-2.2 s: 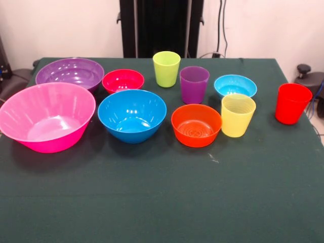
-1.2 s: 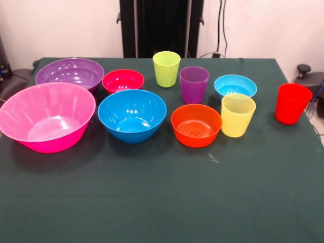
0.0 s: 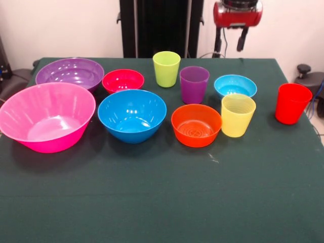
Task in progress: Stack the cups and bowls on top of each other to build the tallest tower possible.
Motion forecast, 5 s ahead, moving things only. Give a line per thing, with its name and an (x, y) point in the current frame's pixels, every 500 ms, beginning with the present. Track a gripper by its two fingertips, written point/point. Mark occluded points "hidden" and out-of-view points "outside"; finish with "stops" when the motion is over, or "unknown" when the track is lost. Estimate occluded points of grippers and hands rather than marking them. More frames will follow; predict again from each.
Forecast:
gripper: (239, 51)/(222, 51) (235, 62)/(219, 62) (233, 64)/(217, 64) (232, 61)/(216, 61) (230, 62)/(213, 62) (218, 65)/(201, 64) (215, 66)/(198, 66) stops

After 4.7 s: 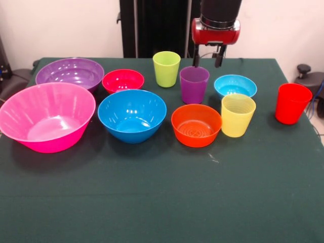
gripper: (216, 67)/(200, 67) (215, 65)/(198, 65) (213, 65)/(195, 65) (209, 71)/(191, 70) (207, 78)/(189, 77) (205, 87)/(188, 87) (204, 94)/(187, 93) (199, 101)/(183, 101) (195, 106)/(179, 105) (193, 110)/(178, 109) (192, 107)/(176, 106)

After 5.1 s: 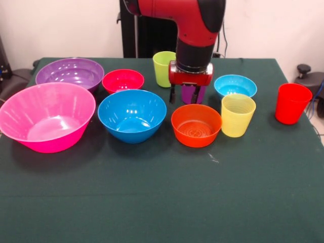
orange bowl: (196, 126) (196, 126) (196, 126) (196, 126) (197, 126) (198, 131) stops
gripper: (192, 102)/(176, 101) (193, 94)/(176, 93) (191, 95)/(175, 93) (189, 100)/(173, 99) (188, 107)/(172, 106) (187, 115)/(170, 113) (189, 112)/(173, 110) (196, 99)/(179, 98) (197, 96)/(180, 94) (196, 99)/(179, 98) (196, 103)/(179, 102)

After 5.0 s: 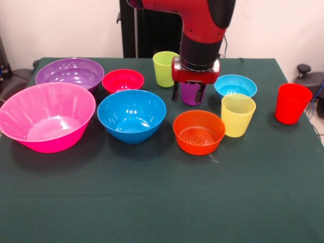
orange bowl: (199, 132) (199, 132) (199, 132) (199, 132) (199, 132) (196, 130) (190, 127) (192, 129) (199, 136) stops
gripper: (196, 102)/(179, 101) (197, 103)/(180, 102) (198, 103)/(182, 102) (198, 107)/(181, 106) (198, 119)/(180, 118) (193, 124)/(175, 123) (188, 125)/(171, 124) (190, 125)/(173, 124) (203, 123)/(185, 122) (211, 121)/(193, 120) (221, 120)/(203, 119)

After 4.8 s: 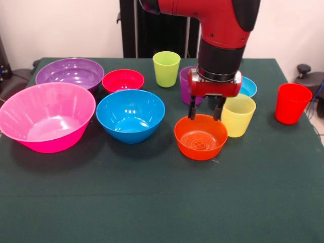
orange bowl: (201, 137) (201, 137) (201, 137) (201, 137) (201, 137) (197, 138) (194, 137) (194, 134) (193, 118) (192, 93) (180, 81)
gripper: (214, 120)/(196, 119) (230, 120)/(211, 119) (233, 125)/(215, 124) (228, 136)/(210, 134) (227, 143)/(209, 142) (225, 145)/(211, 144) (217, 145)/(217, 145) (217, 144)/(217, 144) (221, 122)/(221, 122) (221, 100)/(221, 100) (212, 87)/(212, 87)

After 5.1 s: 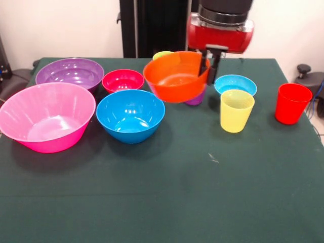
orange bowl: (177, 77) (137, 71) (123, 78) (127, 93) (134, 114) (132, 118) stops
gripper: (209, 85)/(209, 85) (171, 80)/(171, 80) (150, 84)/(150, 84) (151, 98)/(151, 98) (161, 108)/(156, 107) (168, 112)/(150, 108) (170, 107)/(152, 104) (186, 92)/(167, 89) (196, 87)/(176, 85) stops

